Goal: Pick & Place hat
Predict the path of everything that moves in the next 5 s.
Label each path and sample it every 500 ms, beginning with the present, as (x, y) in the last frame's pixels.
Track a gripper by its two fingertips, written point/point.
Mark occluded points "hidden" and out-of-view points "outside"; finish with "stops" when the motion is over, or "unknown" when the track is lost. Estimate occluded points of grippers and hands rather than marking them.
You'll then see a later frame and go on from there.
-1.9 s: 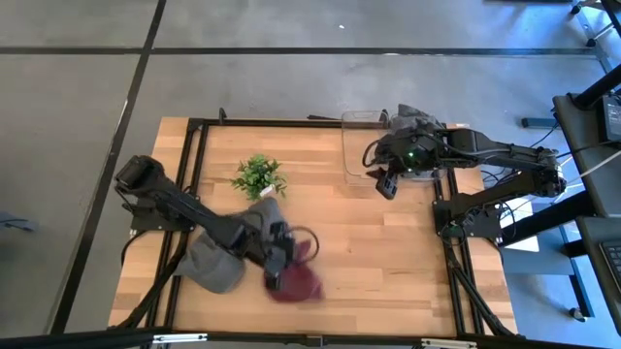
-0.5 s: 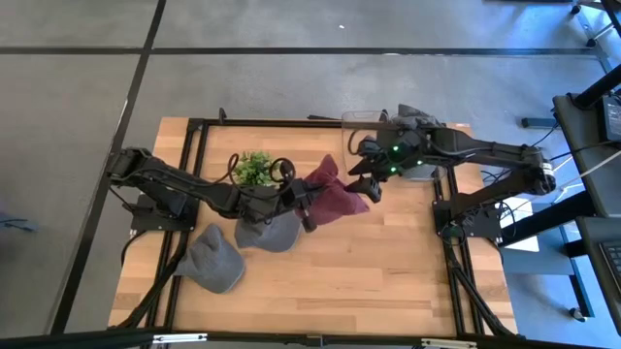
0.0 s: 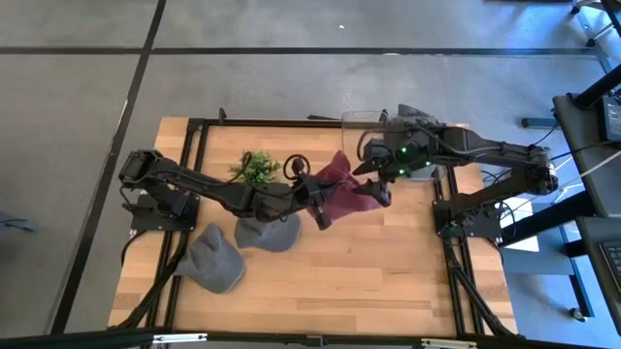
maroon cap: (342, 189) (340, 187) (341, 188) (347, 173) (361, 138) (365, 131) (357, 113) (366, 110) (366, 120) (366, 124) (364, 127)
robot's left gripper: (341, 181)/(341, 181) (340, 178)/(340, 178) (340, 177)/(341, 177) (338, 185)/(339, 190) (328, 179)/(330, 184) (326, 174)/(328, 179) (325, 163)/(327, 168) stops
robot's right gripper: (351, 192)/(353, 175) (352, 193)/(355, 176) (353, 185)/(354, 183) (363, 174)/(363, 174) (379, 126)/(379, 126) (371, 116)/(371, 116) (368, 104)/(368, 104) (374, 98)/(374, 98) (373, 106)/(373, 106) (375, 113)/(375, 112) (377, 112)/(379, 105)

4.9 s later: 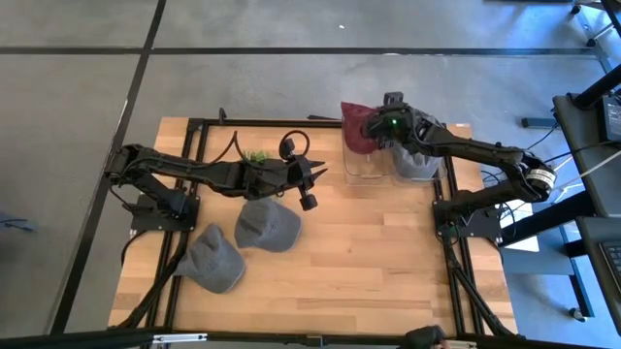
gray cap: (268, 224) (268, 224) (268, 224) (268, 224) (269, 224) (270, 224) (270, 224) (269, 224) (297, 230) (308, 228) (316, 225)
robot's left gripper: (324, 163)/(326, 168) (320, 181)/(322, 186) (252, 203)/(256, 206) (237, 228)/(242, 229) (239, 226)/(245, 228) (237, 227)/(248, 228) (240, 230)/(249, 231) (246, 227)/(246, 228) (280, 227)/(280, 227) (307, 204)/(307, 204) (317, 207)/(317, 207)
robot's right gripper: (375, 115)/(377, 108) (371, 104)/(377, 95) (350, 166)/(353, 156) (343, 179)/(345, 169) (343, 179)/(345, 169) (343, 179)/(345, 169) (343, 178)/(345, 168) (342, 178)/(345, 168) (341, 192)/(342, 182) (348, 192)/(347, 182) (355, 202)/(353, 192)

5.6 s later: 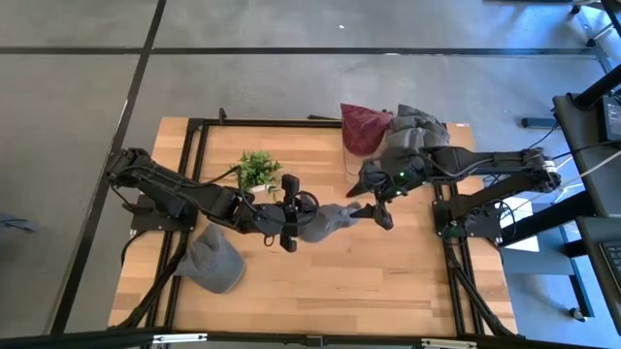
gray cap: (324, 221) (324, 220) (328, 217) (357, 194) (392, 166) (413, 150) (415, 152) stops
robot's left gripper: (318, 207)/(318, 207) (319, 206)/(319, 206) (317, 200)/(317, 203) (303, 189)/(303, 194) (306, 182)/(307, 187) (306, 179)/(307, 183) (306, 178)/(308, 183) (306, 179)/(307, 183) (306, 179)/(307, 183) (286, 180)/(288, 186) (234, 218)/(239, 221)
robot's right gripper: (350, 216)/(347, 198) (347, 221)/(344, 209) (346, 212)/(346, 211) (382, 176)/(382, 176) (429, 142)/(429, 142) (429, 141)/(429, 141) (435, 153)/(435, 152) (435, 167)/(435, 167) (434, 165)/(437, 161) (428, 166)/(439, 155) (396, 157)/(405, 145)

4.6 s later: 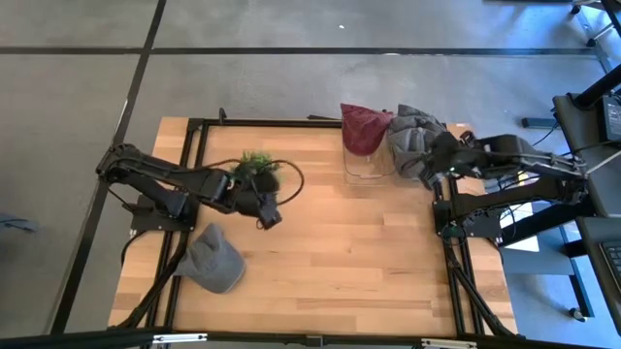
gray cap: (212, 261) (212, 261) (212, 261) (212, 260) (215, 258) (221, 255) (266, 239) (312, 208) (338, 197) (347, 201) (354, 203)
robot's left gripper: (274, 188)/(277, 193) (220, 226)/(224, 230) (205, 256)/(212, 259) (197, 266)/(207, 272) (198, 267)/(205, 272) (213, 266)/(213, 266) (256, 244)/(256, 244) (297, 210)/(297, 210) (324, 196)/(324, 196) (331, 200)/(331, 200) (335, 199)/(335, 199)
robot's right gripper: (424, 164)/(435, 153) (394, 158)/(403, 146) (387, 162)/(395, 149) (383, 164)/(391, 151) (381, 162)/(389, 149) (377, 161)/(385, 148) (369, 165)/(376, 151) (365, 187)/(369, 175) (361, 184)/(364, 171) (369, 175)/(371, 163) (370, 185)/(370, 175)

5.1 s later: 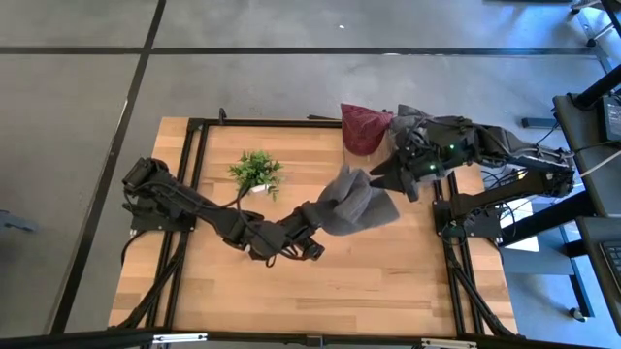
gray cap: (355, 204) (355, 205) (356, 205) (374, 190) (393, 176) (407, 163) (408, 156) (414, 146) stops
robot's left gripper: (335, 201)/(335, 201) (335, 201)/(335, 201) (335, 201)/(335, 201) (334, 200)/(334, 201) (305, 192)/(306, 200) (300, 184)/(301, 191) (300, 177)/(301, 184) (297, 178)/(299, 185) (314, 179)/(316, 185) (363, 178)/(363, 184) (370, 178)/(371, 183)
robot's right gripper: (370, 184)/(370, 174) (368, 188)/(369, 178) (367, 187)/(367, 183) (367, 185)/(367, 184) (384, 171)/(384, 170) (418, 155)/(419, 153) (418, 149)/(418, 147) (429, 132)/(429, 131) (440, 123)/(440, 121) (438, 126)/(438, 125) (432, 139)/(433, 137)

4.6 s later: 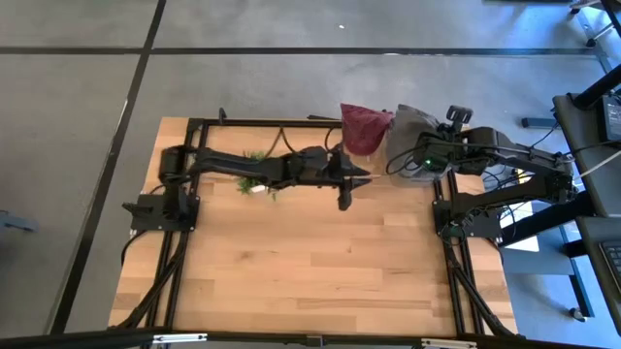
robot's left gripper: (369, 176)/(370, 182) (370, 179)/(371, 185) (348, 165)/(349, 170) (345, 159)/(346, 165) (345, 161)/(346, 167) (343, 163)/(344, 169) stops
robot's right gripper: (436, 129)/(437, 128) (430, 144)/(431, 142) (432, 169)/(433, 168) (430, 161)/(431, 159) (423, 158)/(431, 148) (409, 161)/(414, 147) (412, 157)/(417, 145) (410, 152)/(414, 142) (410, 149)/(410, 148) (426, 148)/(426, 148) (434, 149)/(434, 149)

